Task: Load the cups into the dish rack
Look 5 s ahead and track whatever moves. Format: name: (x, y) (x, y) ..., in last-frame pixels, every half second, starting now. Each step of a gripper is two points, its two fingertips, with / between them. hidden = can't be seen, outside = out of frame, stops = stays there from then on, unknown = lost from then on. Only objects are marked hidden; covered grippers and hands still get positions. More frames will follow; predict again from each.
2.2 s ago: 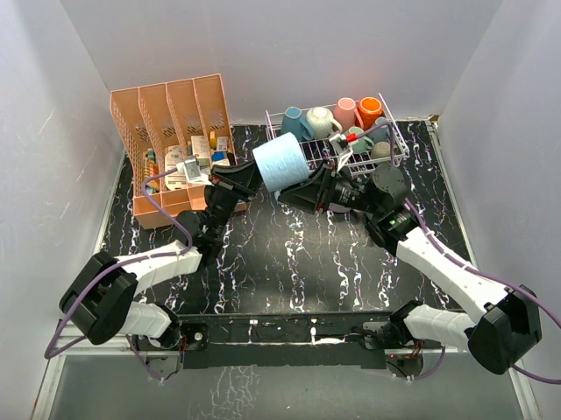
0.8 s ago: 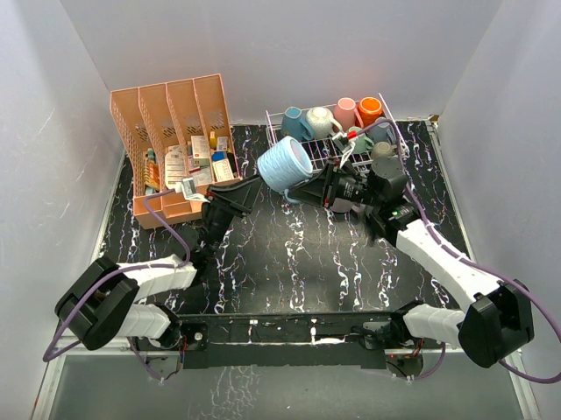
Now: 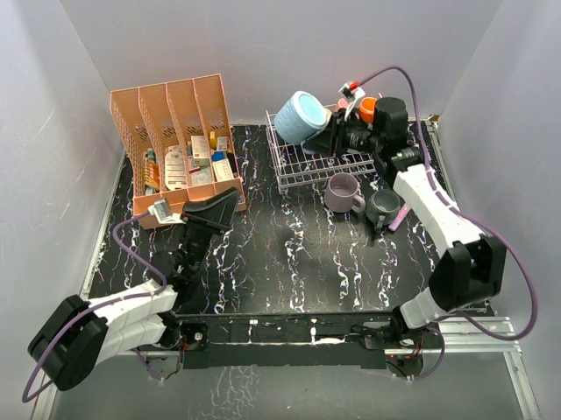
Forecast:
light blue textured mug: (300, 119) (299, 123) (298, 129) (297, 139) (294, 146) (289, 147) stops
robot's left gripper: (236, 189)/(238, 192) (228, 204)/(231, 207) (232, 211)/(235, 214) (235, 212)/(238, 215) (238, 213)/(241, 215) (237, 214)/(239, 215) (236, 214)/(239, 216) (239, 215)/(242, 216) stops
robot's right gripper: (305, 146)/(307, 145) (309, 141)/(311, 139) (308, 145)/(310, 143) (308, 151)/(310, 149) (299, 161)/(301, 159) (291, 159)/(299, 153) (290, 144)/(296, 138) (303, 146)/(304, 146) (293, 157)/(294, 157) (281, 148)/(281, 148) (296, 143)/(297, 142)

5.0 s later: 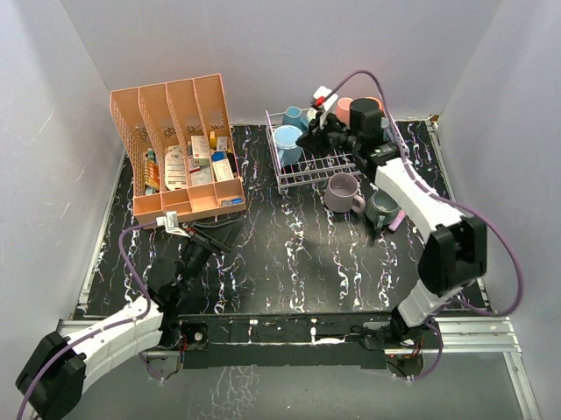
lilac textured mug: (344, 193) (344, 193) (344, 193) (344, 193) (344, 193) (343, 194) (342, 195) (337, 197) (332, 201) (319, 207) (301, 222)
robot's left gripper: (240, 218)/(245, 219) (256, 213)/(264, 213) (279, 199)/(295, 196) (307, 193)/(332, 193) (309, 184)/(332, 188) (313, 181)/(331, 185) (317, 183)/(329, 186) (314, 191)/(319, 192) (311, 194)/(313, 194) (302, 199)/(303, 199) (284, 220)/(285, 220)
robot's right gripper: (297, 143)/(298, 142) (330, 167)/(332, 164) (364, 190)/(368, 184) (373, 192)/(378, 185) (375, 191)/(382, 184) (375, 191)/(382, 185) (375, 191)/(382, 185) (375, 191)/(382, 185) (375, 190)/(383, 184) (373, 193)/(381, 187) (370, 197)/(376, 190)

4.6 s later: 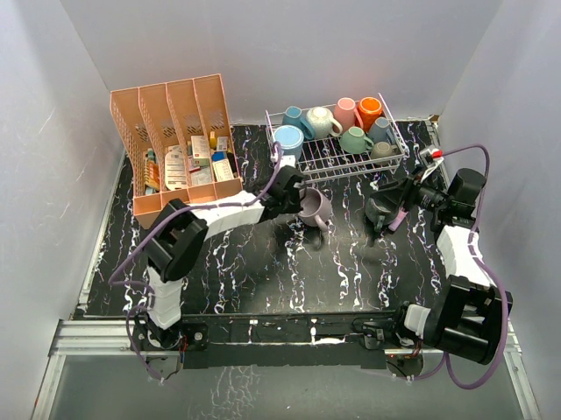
lilac textured mug: (315, 208) (296, 227) (283, 218) (278, 211) (283, 195) (287, 176) (291, 162) (295, 159) (295, 158) stops
robot's left gripper: (297, 204)/(298, 204) (279, 224)/(280, 223) (269, 218)/(269, 217) (263, 211)/(263, 211) (270, 193)/(271, 193) (277, 165)/(277, 165) (277, 157)/(277, 157) (279, 157)/(280, 157) (281, 156)/(281, 156) (280, 156)/(281, 156) (277, 163)/(280, 164)
robot's right gripper: (372, 194)/(379, 188) (369, 197)/(375, 191) (357, 206)/(362, 198) (338, 217)/(342, 208) (322, 223)/(322, 214) (314, 205)/(311, 200) (296, 187)/(293, 191) (295, 178)/(293, 186) (295, 178)/(293, 186) (295, 183)/(294, 184) (296, 183)/(296, 185)

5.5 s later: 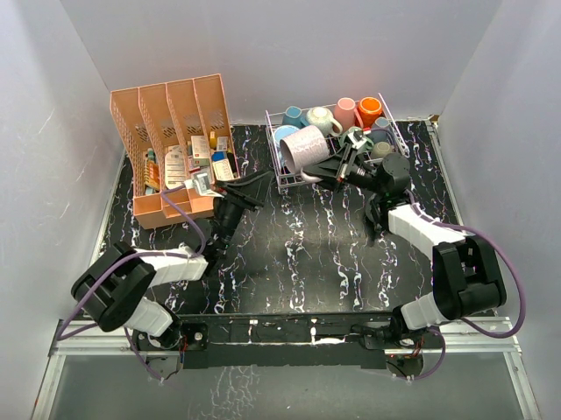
lilac textured mug: (304, 150) (317, 144) (320, 138) (323, 132) (326, 127) (327, 130) (328, 133) (327, 138) (324, 141) (319, 144) (317, 145)
robot's left gripper: (265, 171)/(271, 172) (257, 177)/(266, 182) (251, 209)/(263, 215) (238, 221)/(250, 226) (238, 224)/(251, 228) stops
robot's right gripper: (305, 173)/(304, 175) (315, 164)/(315, 166) (321, 149)/(321, 150) (322, 146)/(324, 147) (327, 145)/(329, 145) (330, 149)/(332, 148) (331, 148)/(334, 147) (333, 155)/(335, 154) (329, 157)/(332, 156) (325, 159)/(328, 158) (322, 162)/(325, 160)

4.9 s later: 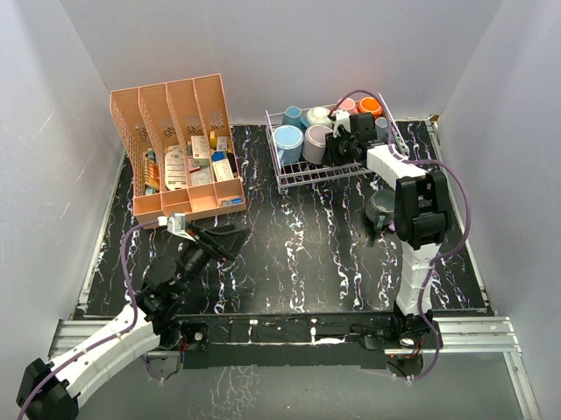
robot's left gripper: (236, 226)/(249, 229) (236, 226)/(249, 229) (236, 226)/(250, 230) (236, 226)/(249, 229) (236, 226)/(249, 229) (235, 226)/(249, 229) (236, 225)/(250, 229) (240, 226)/(253, 228) (258, 220)/(270, 220) (299, 200)/(320, 203) (331, 193)/(352, 202)
robot's right gripper: (323, 160)/(326, 159) (315, 163)/(321, 162) (304, 166)/(313, 163) (292, 170)/(303, 164) (285, 169)/(295, 162) (281, 169)/(289, 159) (295, 182)/(300, 170) (342, 181)/(350, 171) (372, 184)/(384, 175) (392, 182)/(406, 177) (405, 179)/(420, 177)

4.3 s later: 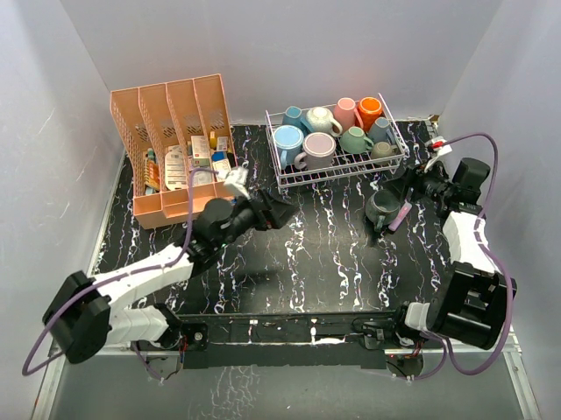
dark grey-green mug: (382, 209) (382, 209) (382, 209) (382, 209) (382, 209) (382, 209) (378, 210) (366, 215) (337, 225) (304, 239) (291, 247)
robot's left gripper: (281, 207)/(298, 207) (321, 194)/(343, 201) (348, 188)/(369, 197) (361, 181)/(380, 188) (366, 188)/(379, 193) (368, 192)/(377, 196) (366, 196)/(370, 198) (359, 200)/(359, 200) (324, 210)/(324, 210) (287, 229)/(287, 229) (273, 234)/(279, 236)
robot's right gripper: (384, 183)/(397, 177) (398, 181)/(413, 178) (408, 179)/(424, 179) (417, 184)/(419, 184) (417, 184)/(419, 184) (417, 184)/(419, 184) (417, 183)/(419, 184) stops

